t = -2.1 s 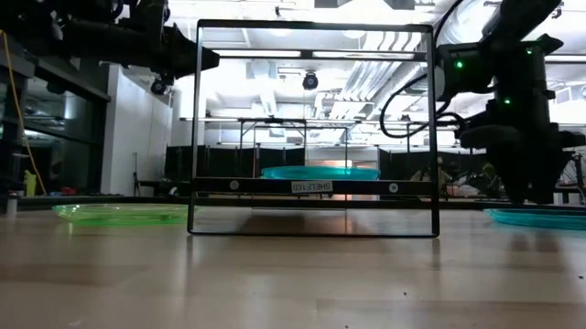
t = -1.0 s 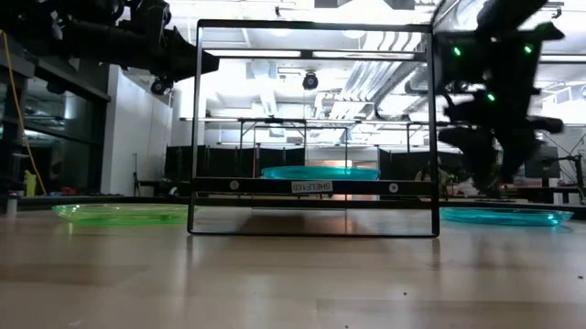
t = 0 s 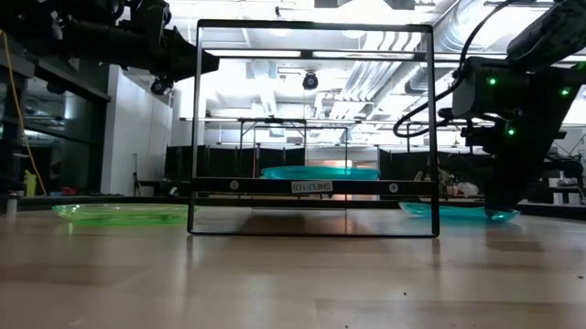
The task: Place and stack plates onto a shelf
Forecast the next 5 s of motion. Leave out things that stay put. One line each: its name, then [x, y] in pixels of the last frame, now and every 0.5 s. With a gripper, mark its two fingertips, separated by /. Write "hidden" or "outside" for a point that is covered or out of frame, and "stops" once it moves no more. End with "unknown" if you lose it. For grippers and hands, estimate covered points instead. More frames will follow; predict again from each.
translucent teal plate: [460, 213] [443, 195] [430, 148] [384, 121] [345, 140] [324, 152] [320, 161] [316, 162] [313, 163] stops
black metal shelf: [313, 133] [313, 133] [313, 133] [313, 133] [313, 133] [313, 133] [311, 134] [307, 136] [302, 137] stops
robot's right gripper: [493, 216]/[494, 216] [474, 179]/[474, 179] [452, 115]/[452, 115] [409, 80]/[409, 80] [368, 116]/[368, 116] [352, 135]/[352, 135] [338, 120]/[347, 130] [372, 132]/[372, 135] [361, 152]/[361, 153] [361, 136]/[361, 136] [369, 153]/[369, 153]

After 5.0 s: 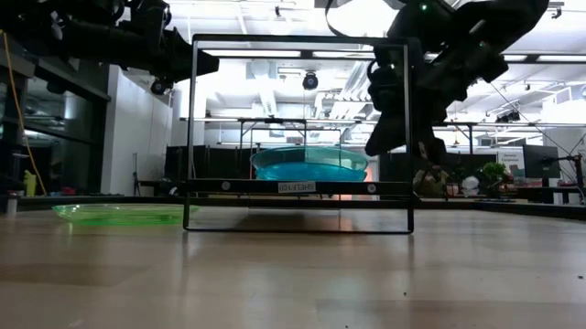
robot's right gripper: [369, 153]/[369, 153] [367, 159]/[367, 159] [350, 133]/[350, 133] [323, 123]/[323, 123] [288, 123]/[288, 123] [303, 112]/[303, 112] [304, 116]/[304, 116] [304, 145]/[304, 145] [303, 166]/[303, 166] [304, 144]/[304, 144] [342, 108]/[342, 108]

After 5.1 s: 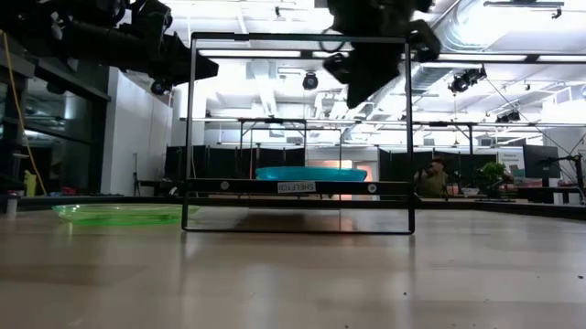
translucent green plate: [126, 214] [126, 214] [126, 214] [126, 214] [126, 214] [129, 214] [136, 214] [123, 208] [172, 166] [239, 115] [265, 121]
robot's left gripper: [217, 73]/[218, 69] [217, 73]/[218, 69] [216, 74]/[218, 71] [217, 73]/[218, 69] [193, 136]/[192, 134] [173, 181]/[169, 178] [165, 213]/[161, 211] [157, 211]/[156, 210] [163, 179]/[163, 179] [217, 87]/[217, 87] [265, 127]/[265, 127]
robot's right gripper: [352, 108]/[352, 108] [352, 75]/[352, 75] [348, 77]/[348, 77] [347, 80]/[347, 80] [347, 81]/[347, 81] [348, 82]/[348, 82] [348, 84]/[348, 84] stops

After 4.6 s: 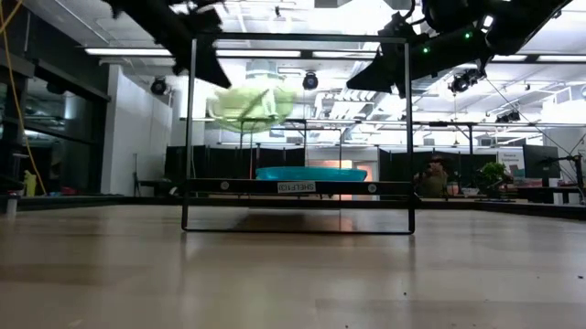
translucent green plate: [252, 105] [268, 125] [285, 146] [301, 164] [309, 172] stops
robot's left gripper: [227, 87]/[227, 87] [264, 135]/[264, 135] [271, 135]/[272, 135] [269, 135]/[274, 134] [264, 120]/[270, 119] [246, 168]/[246, 168] [257, 169]/[257, 169] [273, 135]/[273, 135] [229, 92]/[229, 92] [178, 90]/[178, 90] [173, 91]/[173, 91]
robot's right gripper: [349, 86]/[349, 86] [350, 91]/[350, 91] [350, 90]/[350, 90] [349, 89]/[349, 89] [350, 90]/[350, 90] [350, 90]/[350, 90] [350, 91]/[350, 91] [349, 88]/[349, 88] [348, 85]/[348, 85] [346, 82]/[346, 82] [376, 108]/[376, 108]

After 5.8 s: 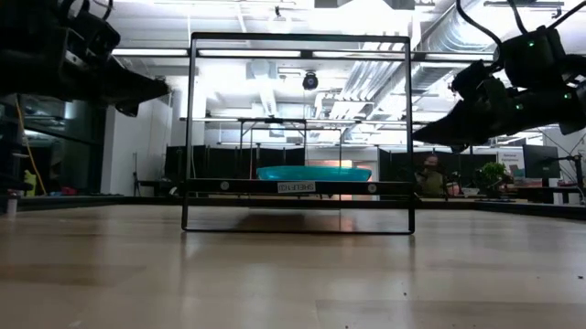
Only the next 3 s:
robot's left gripper: [169, 89]/[169, 89] [148, 95]/[148, 95] [146, 78]/[146, 78] stops
robot's right gripper: [413, 136]/[413, 136] [435, 134]/[435, 134] [449, 83]/[449, 83] [449, 89]/[449, 89] stops

